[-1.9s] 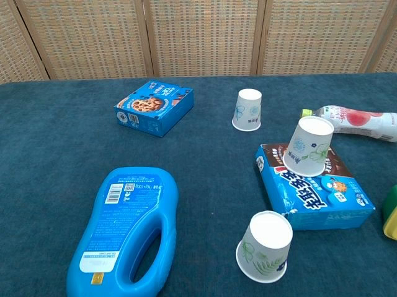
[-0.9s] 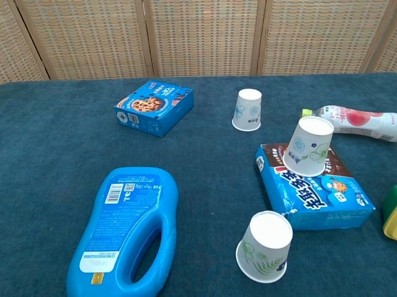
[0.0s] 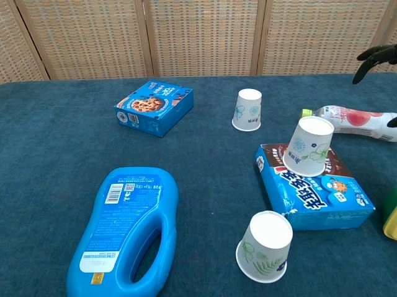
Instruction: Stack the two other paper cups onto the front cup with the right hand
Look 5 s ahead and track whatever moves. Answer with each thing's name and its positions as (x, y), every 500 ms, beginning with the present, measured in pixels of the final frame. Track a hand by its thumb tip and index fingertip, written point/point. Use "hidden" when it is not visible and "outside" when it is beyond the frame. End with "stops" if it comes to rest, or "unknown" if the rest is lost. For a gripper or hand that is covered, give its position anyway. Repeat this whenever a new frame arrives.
white paper cup with blue and green floral print: (308, 147) (308, 147) (308, 147) (308, 147) (308, 147) (308, 140) (315, 124) (311, 140) (307, 164) (295, 189) (290, 203)
right robot hand: (388, 125)/(354, 82) (361, 138)/(328, 98) (346, 148)/(315, 111) (334, 147)/(306, 113) (323, 149)/(300, 121) (323, 143)/(305, 114) (331, 128)/(311, 96) (334, 147)/(308, 108) (333, 173)/(303, 128) (322, 199)/(290, 151) (315, 214)/(285, 166)

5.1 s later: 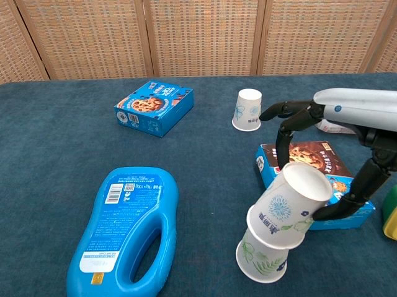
white paper cup with blue and green floral print: (289, 205) (287, 209) (280, 219) (269, 236) (265, 243) stops
right robot hand: (314, 217)/(284, 170) (311, 220)/(283, 173) (305, 231)/(275, 183) (316, 198)/(279, 146) (318, 150)/(283, 100) (297, 123)/(269, 75) (274, 117)/(251, 75) (258, 113)/(240, 77) (252, 111)/(236, 80) (256, 115)/(241, 87) (258, 119)/(246, 95)

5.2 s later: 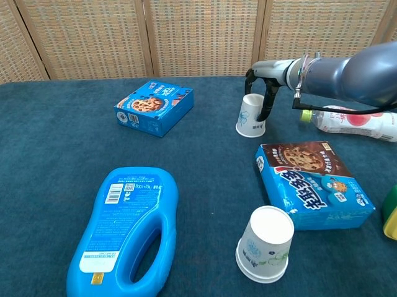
white paper cup with large blue flower: (252, 116) (254, 114) (256, 98) (290, 81) (320, 102) (324, 142) (310, 180) (296, 202) (286, 205) (271, 231) (267, 239)
right robot hand: (258, 120)/(247, 97) (260, 118)/(249, 94) (264, 104)/(250, 77) (302, 89)/(285, 54) (337, 114)/(315, 74) (345, 156)/(317, 111) (333, 196)/(301, 147) (319, 219)/(287, 169) (308, 221)/(277, 174) (312, 225)/(269, 171) outside

